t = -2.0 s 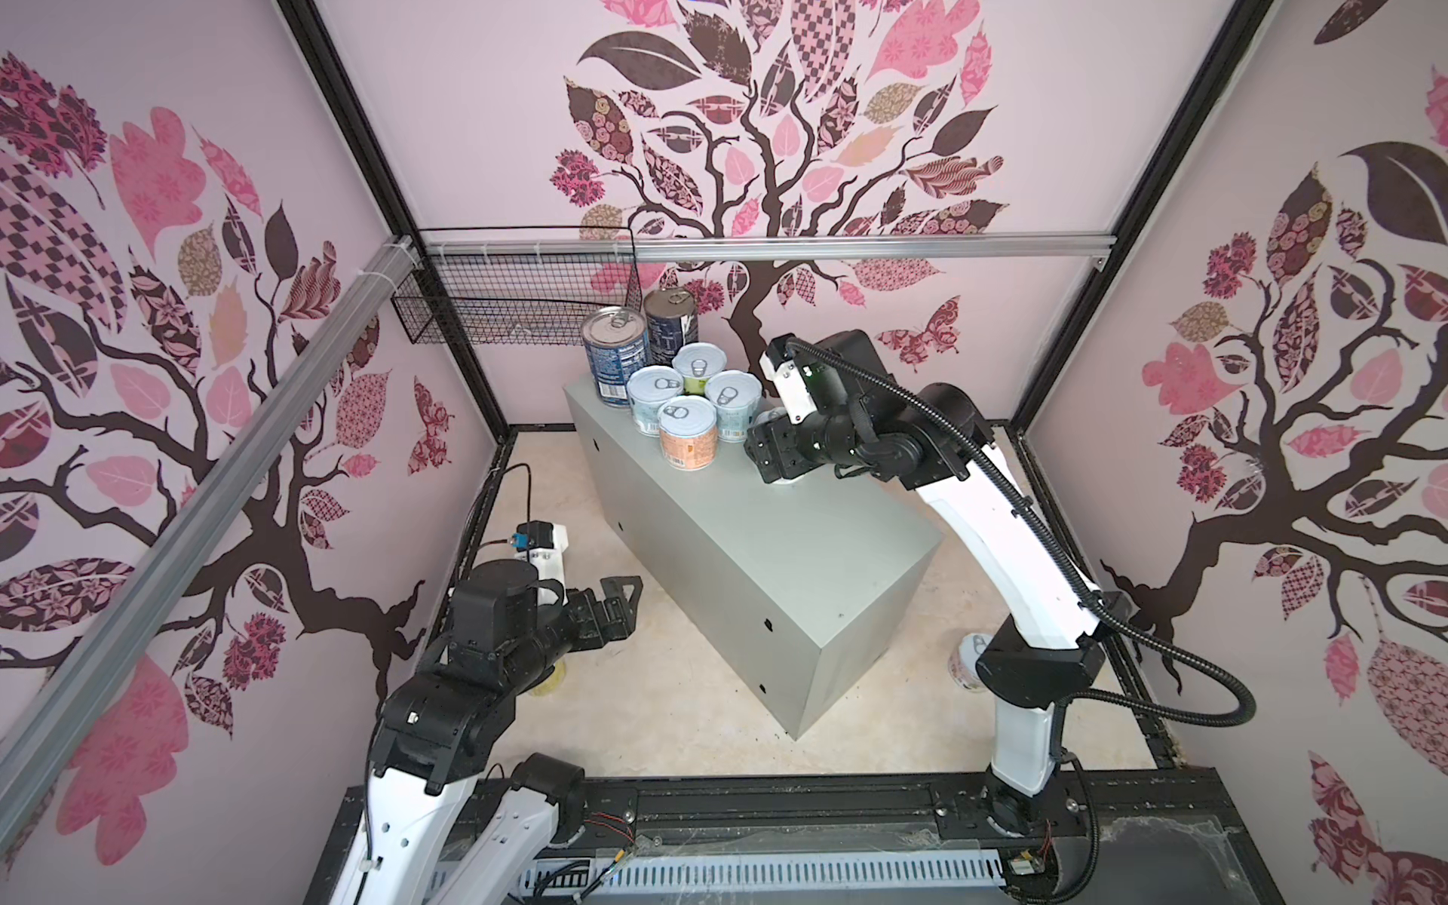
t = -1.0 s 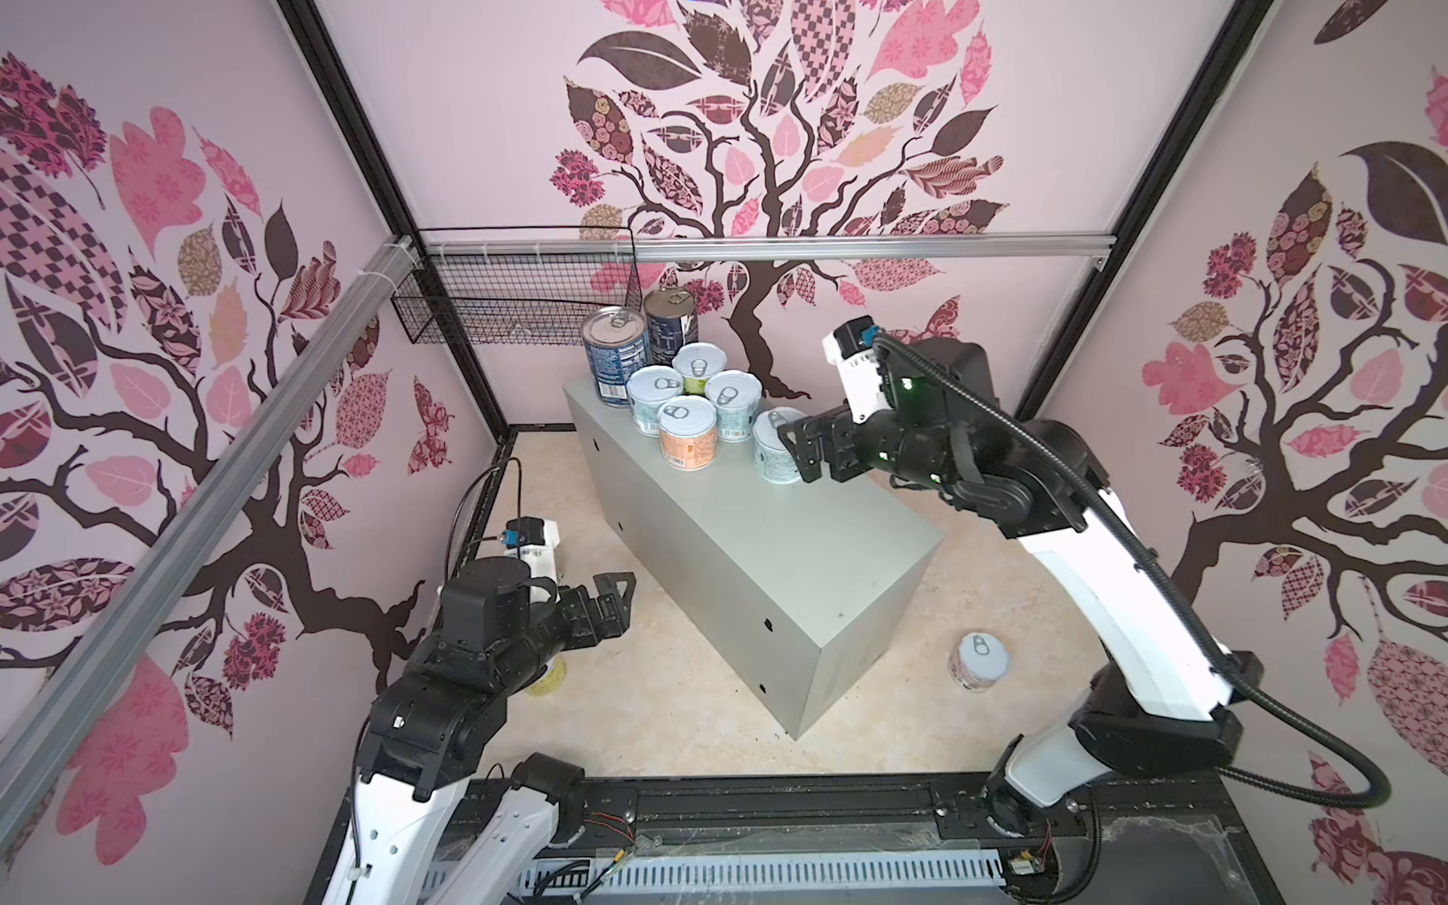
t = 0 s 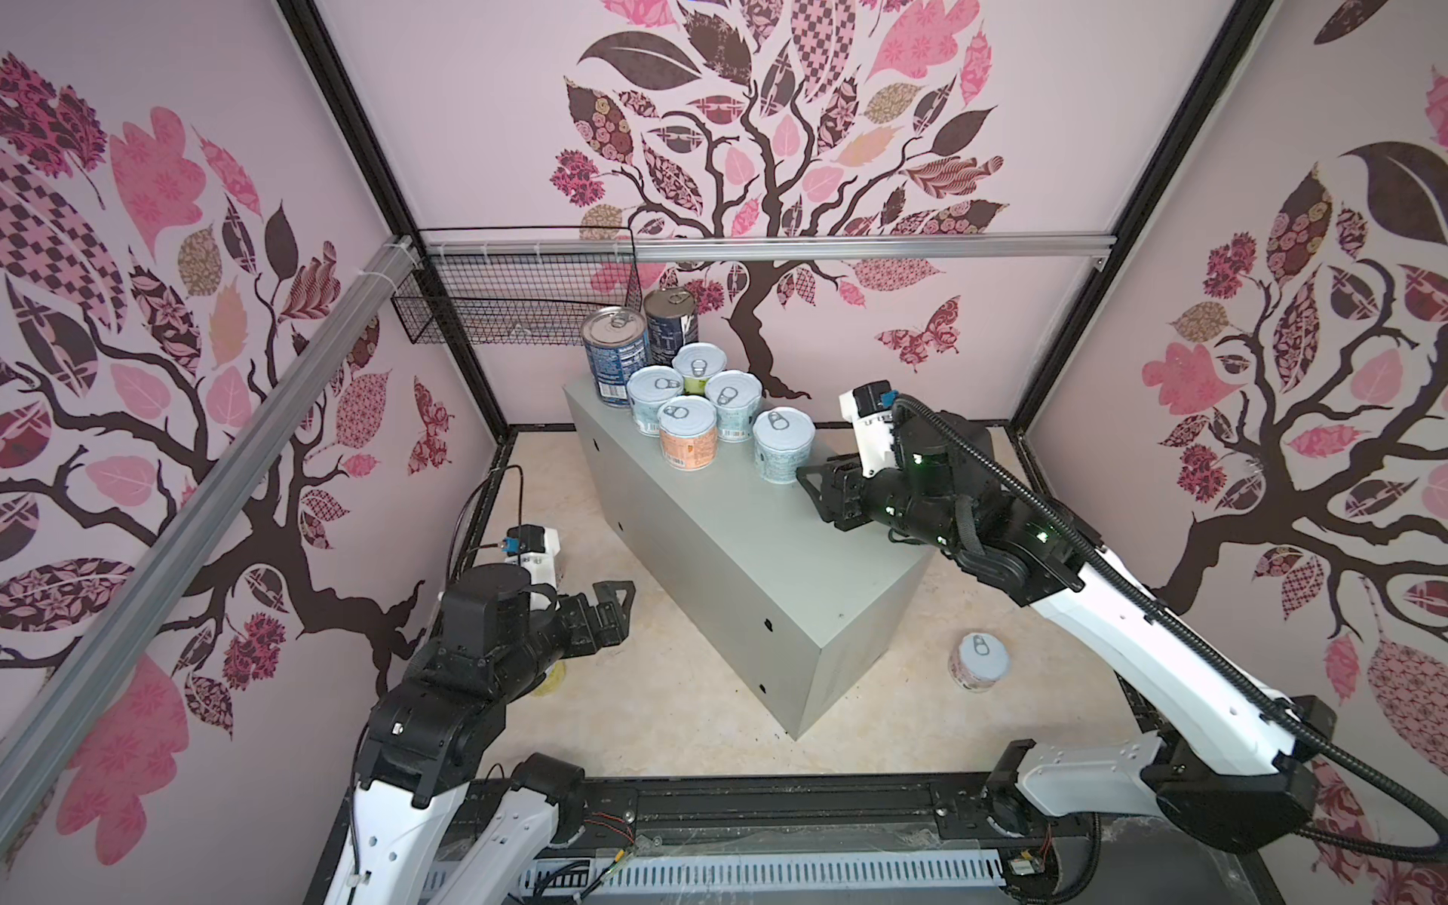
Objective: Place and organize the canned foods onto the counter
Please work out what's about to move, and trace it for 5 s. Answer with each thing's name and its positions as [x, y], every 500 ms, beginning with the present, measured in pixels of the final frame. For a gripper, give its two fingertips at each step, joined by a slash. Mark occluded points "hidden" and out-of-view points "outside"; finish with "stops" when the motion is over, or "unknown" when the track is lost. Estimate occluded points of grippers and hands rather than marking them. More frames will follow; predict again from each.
robot's left gripper: [573, 598]/[634, 588] [577, 597]/[638, 588] [578, 596]/[639, 587] [575, 598]/[636, 588] [560, 590]/[624, 576] [559, 590]/[623, 573] [552, 593]/[616, 572] [532, 593]/[593, 564] [518, 588]/[572, 555] [506, 589]/[556, 554] [504, 578]/[552, 545]
robot's right gripper: [797, 472]/[827, 463] [779, 470]/[807, 462] [773, 466]/[801, 458] [776, 463]/[807, 455] [835, 449]/[872, 441] [949, 471]/[985, 480] [946, 514]/[977, 529] [927, 551]/[962, 571] [915, 560]/[955, 586] [908, 557]/[946, 581] [904, 557]/[943, 580]

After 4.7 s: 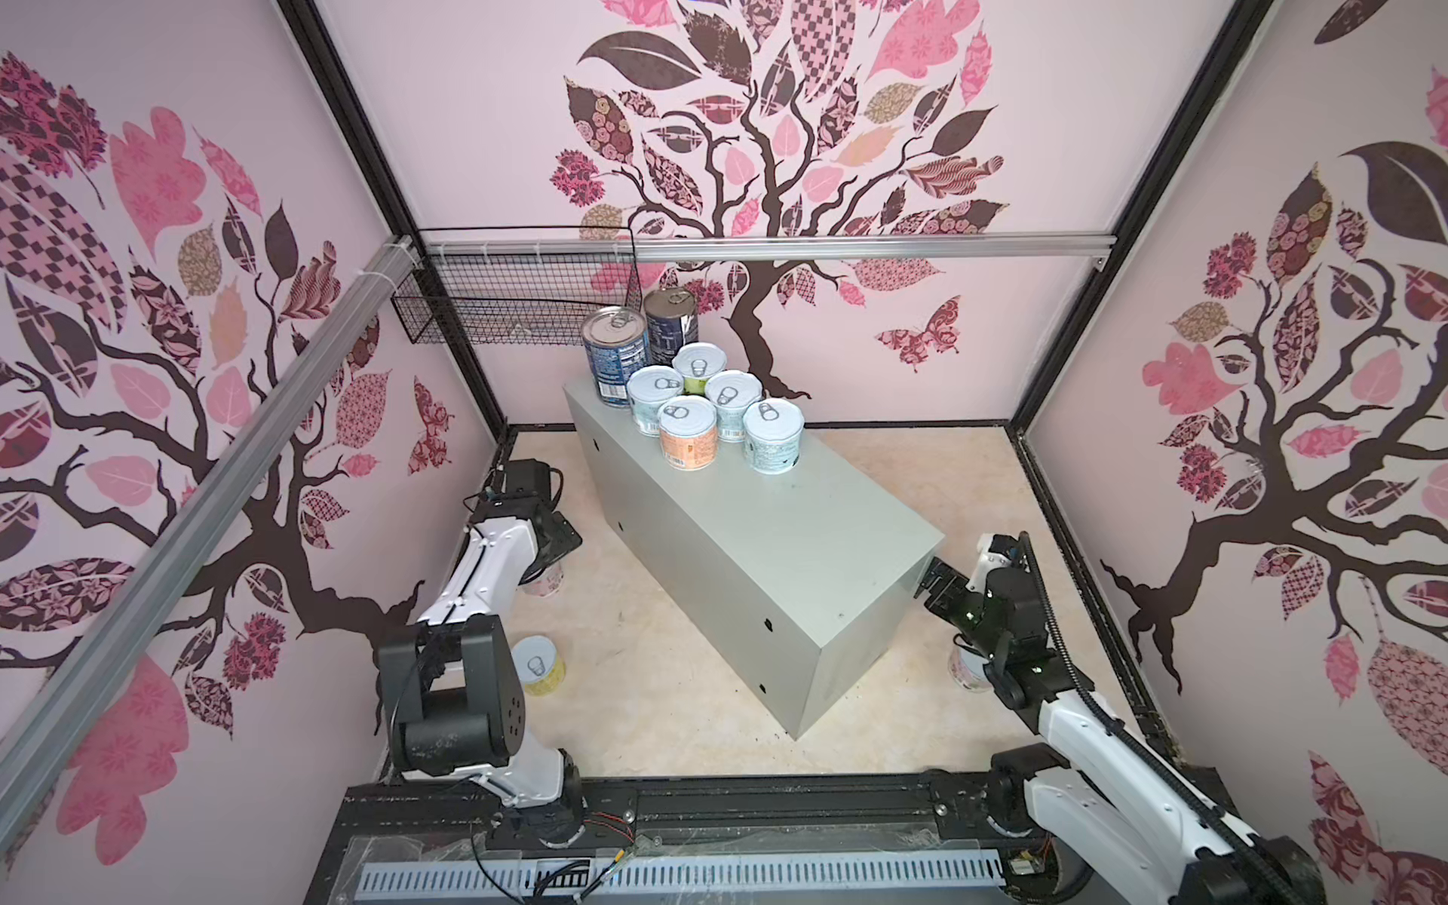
pink can with fruit label: [539, 568] [539, 568] [539, 568] [545, 561] [556, 549] [567, 538] [580, 533] [597, 532] [623, 516] [632, 514] [656, 512]
robot's left gripper: [507, 577]/[556, 544] [507, 581]/[554, 550] [514, 587]/[557, 560] [518, 577]/[553, 556] [521, 563]/[557, 538] [539, 552]/[573, 525] [553, 538]/[590, 512] [561, 547]/[601, 523] [597, 516]/[646, 509] [601, 510]/[653, 510] [640, 513]/[692, 522]
robot's right gripper: [906, 557]/[945, 581] [904, 557]/[942, 580] [904, 557]/[942, 580] [904, 555]/[942, 578] [904, 554]/[942, 576] [905, 554]/[944, 575] [904, 553]/[944, 573] [902, 537]/[944, 556] [910, 526]/[954, 545] stops

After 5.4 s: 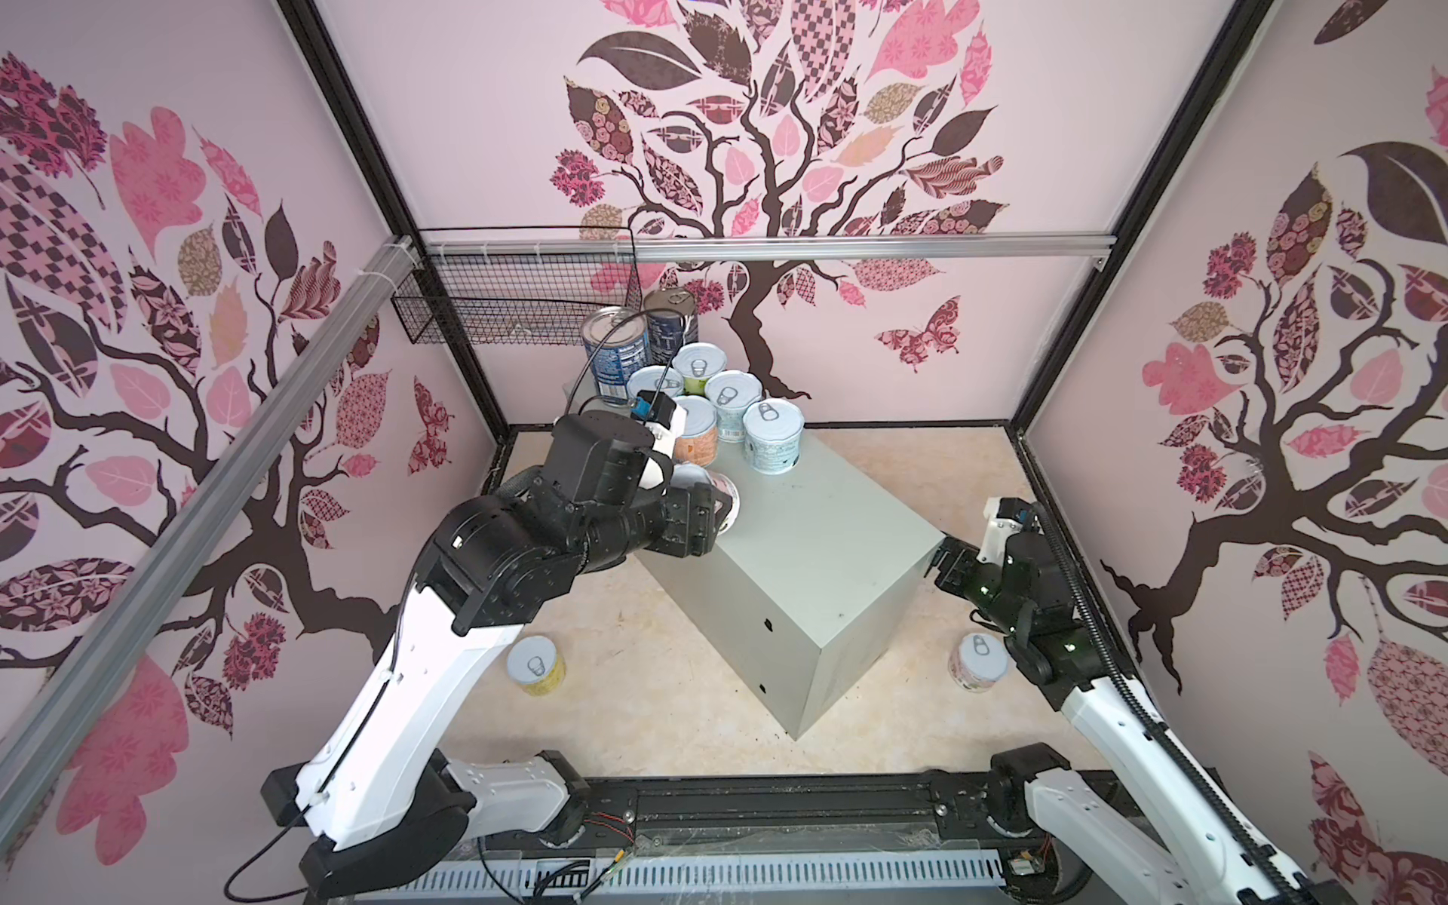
pink can with fruit label: [699, 498] [722, 480] [728, 477] [730, 477] [731, 477] [731, 476] [730, 472] stops
robot's left gripper: [671, 490]/[724, 501] [695, 470]/[748, 479] [700, 453]/[760, 466] [692, 432]/[761, 447] [675, 456]/[713, 464] [730, 513]/[756, 520] [742, 496]/[767, 501] [738, 485]/[764, 491] [731, 483]/[773, 493] [667, 480]/[742, 492] [597, 561]/[667, 561]
robot's right gripper: [909, 534]/[955, 552] [908, 543]/[952, 561] [909, 542]/[954, 560] [914, 539]/[958, 557] [916, 545]/[962, 563] [915, 550]/[961, 567] [915, 550]/[961, 567] [915, 550]/[961, 567] [916, 552]/[963, 569] [941, 546]/[995, 570] [971, 570]/[1027, 607]

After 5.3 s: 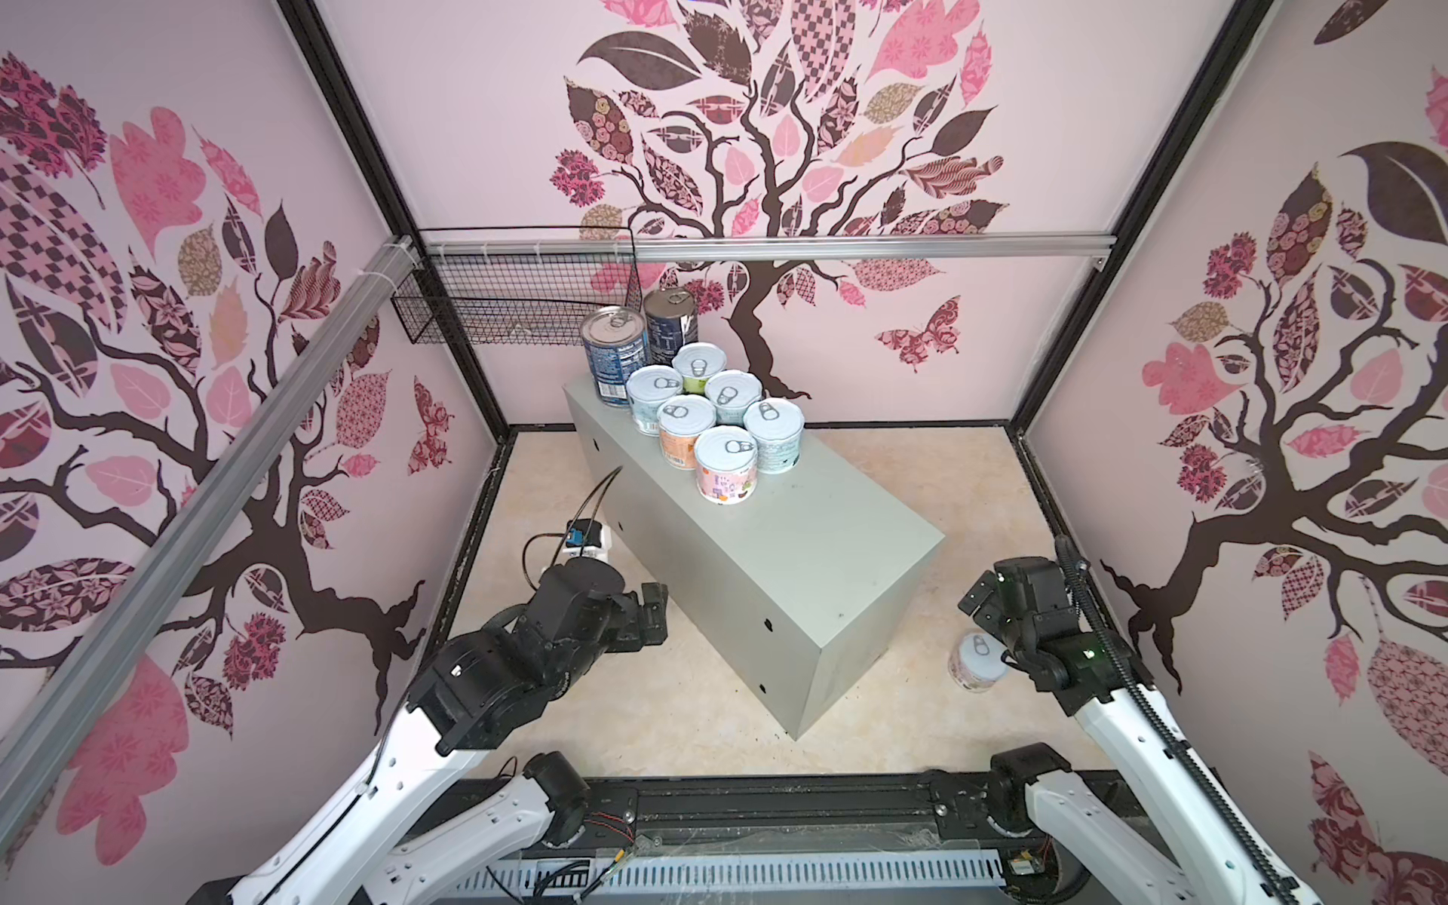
pink can: [977, 661] [977, 661] [977, 661] [977, 661] [976, 659] [972, 657] [959, 647] [958, 625] [967, 596] [976, 567] [979, 533]
robot's left gripper: [598, 595]/[666, 592] [597, 624]/[654, 607] [615, 613]/[669, 597] [620, 608]/[673, 592] [623, 607]/[675, 591] [623, 608]/[675, 591] [623, 607]/[674, 591] [621, 608]/[673, 593] [612, 609]/[667, 595] [601, 599]/[657, 587] [596, 600]/[654, 589]
robot's right gripper: [980, 588]/[1036, 630] [974, 616]/[1027, 663] [967, 629]/[1018, 676] [956, 634]/[1006, 678] [950, 641]/[998, 679] [956, 644]/[996, 673] [939, 632]/[979, 658] [928, 602]/[966, 625] [941, 560]/[982, 578] [948, 545]/[990, 556] [955, 520]/[997, 523]

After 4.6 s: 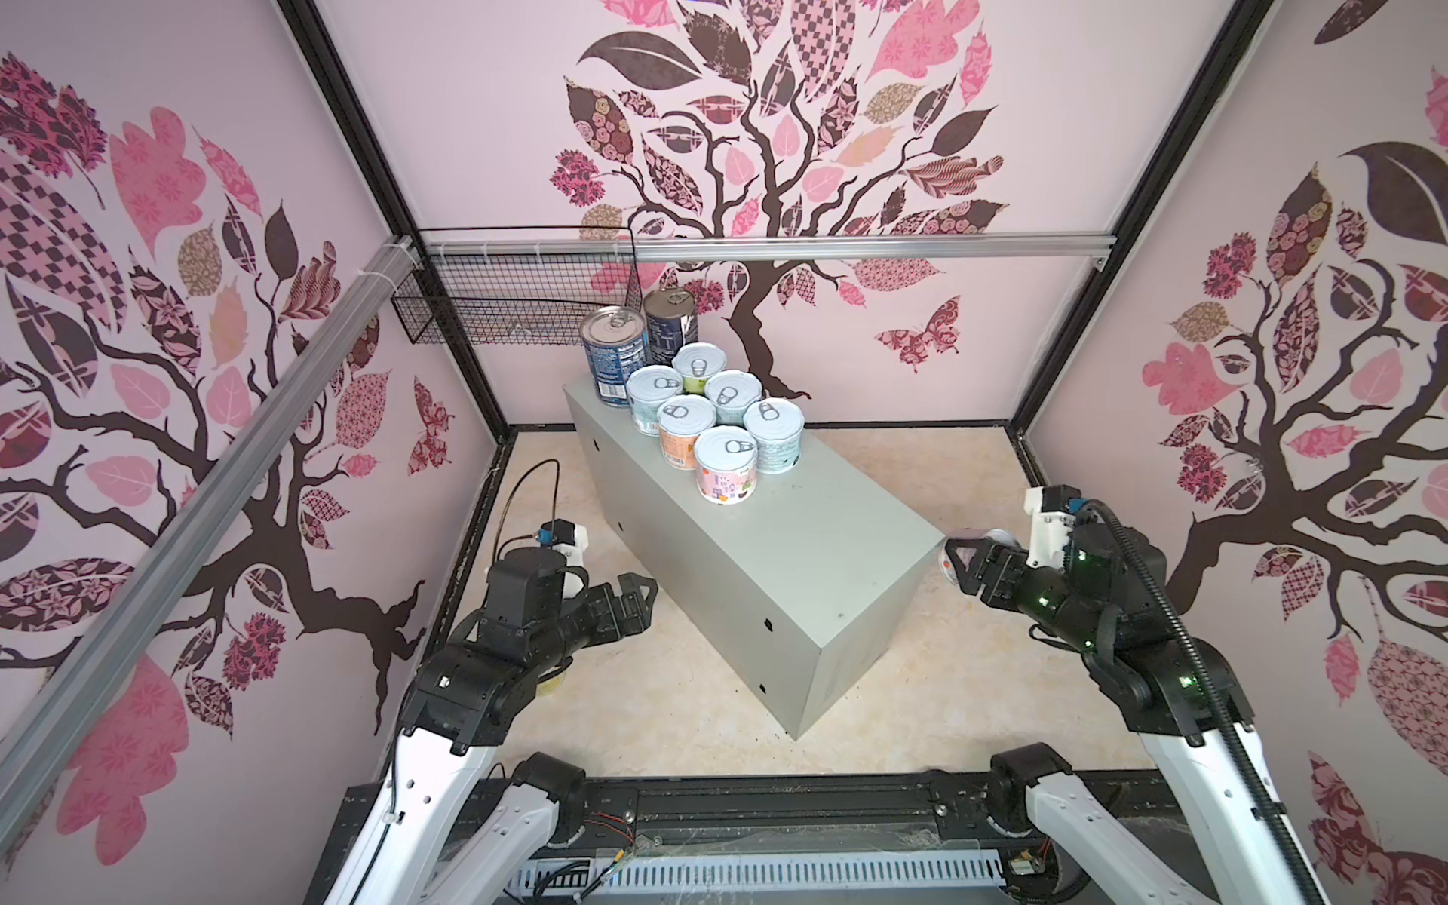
pink can: [977, 561] [977, 526] [960, 492] [923, 473] [878, 469] [845, 467] [829, 465] stops
robot's right gripper: [949, 543]/[991, 553] [952, 513]/[995, 515] [930, 482]/[971, 482] [888, 471]/[930, 465] [835, 471]/[879, 459] [812, 472]/[856, 458] [796, 471]/[839, 453] [788, 475]/[837, 452] [784, 472]/[840, 445] [840, 463]/[887, 437] [864, 480]/[874, 475]

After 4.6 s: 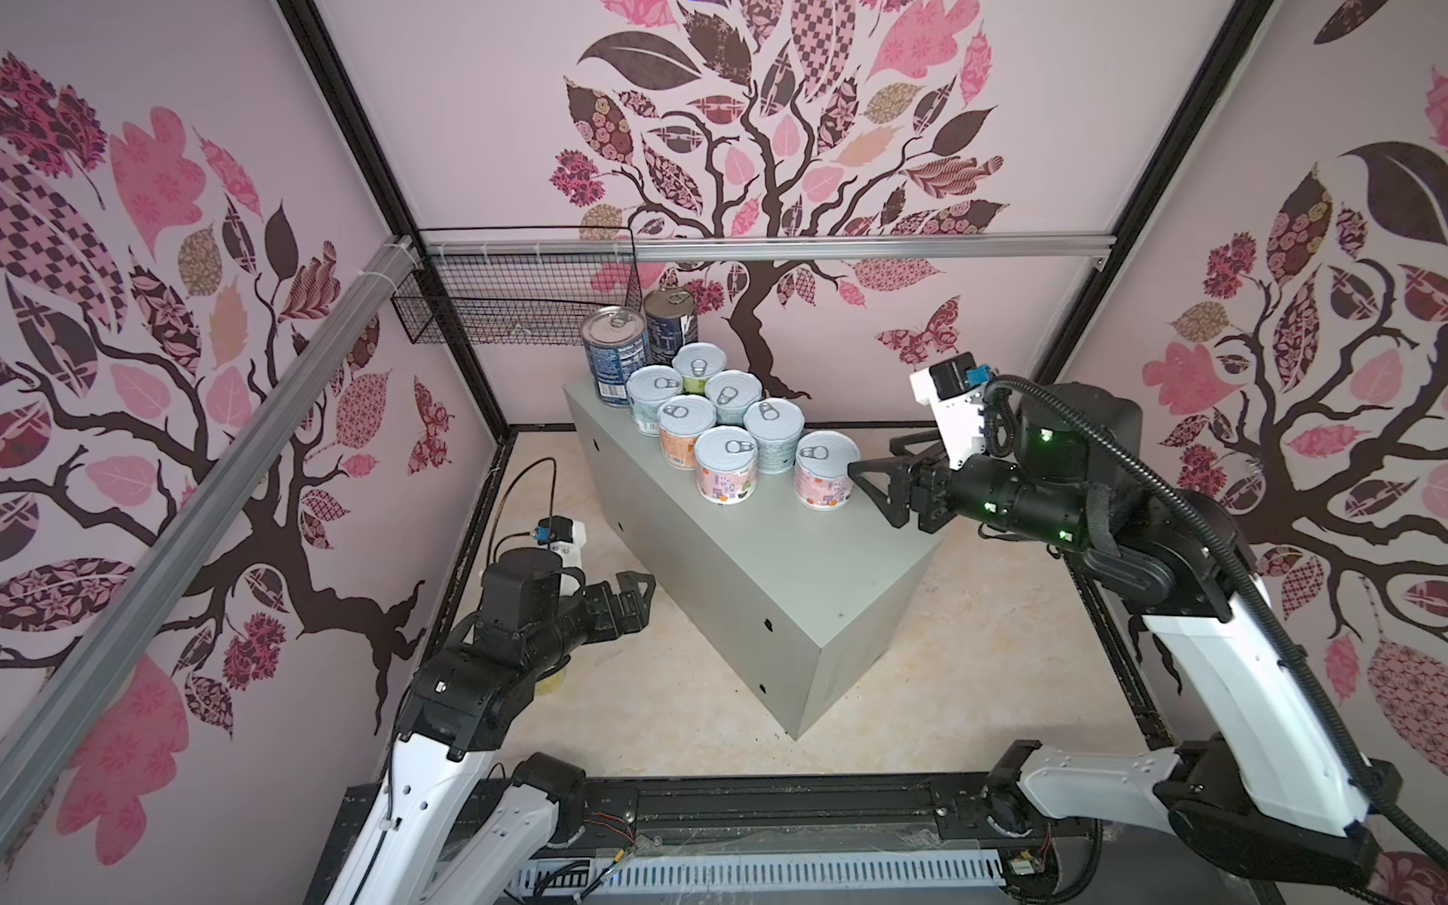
robot's left gripper: [597, 592]/[654, 582] [596, 593]/[654, 583] [597, 594]/[654, 583] [597, 593]/[654, 582] [587, 593]/[647, 580] [559, 594]/[623, 572] [548, 609]/[612, 583] [529, 619]/[590, 583] [511, 652]/[564, 605] [513, 674]/[563, 628] [517, 674]/[565, 628]
robot's right gripper: [848, 469]/[889, 446] [869, 476]/[878, 472] [854, 473]/[859, 471] [843, 473]/[848, 470] [839, 473]/[860, 465] [896, 472]/[923, 467] [931, 475]/[961, 485] [942, 507]/[969, 534] [927, 545]/[952, 575] [915, 557]/[933, 587] [905, 558]/[922, 587]

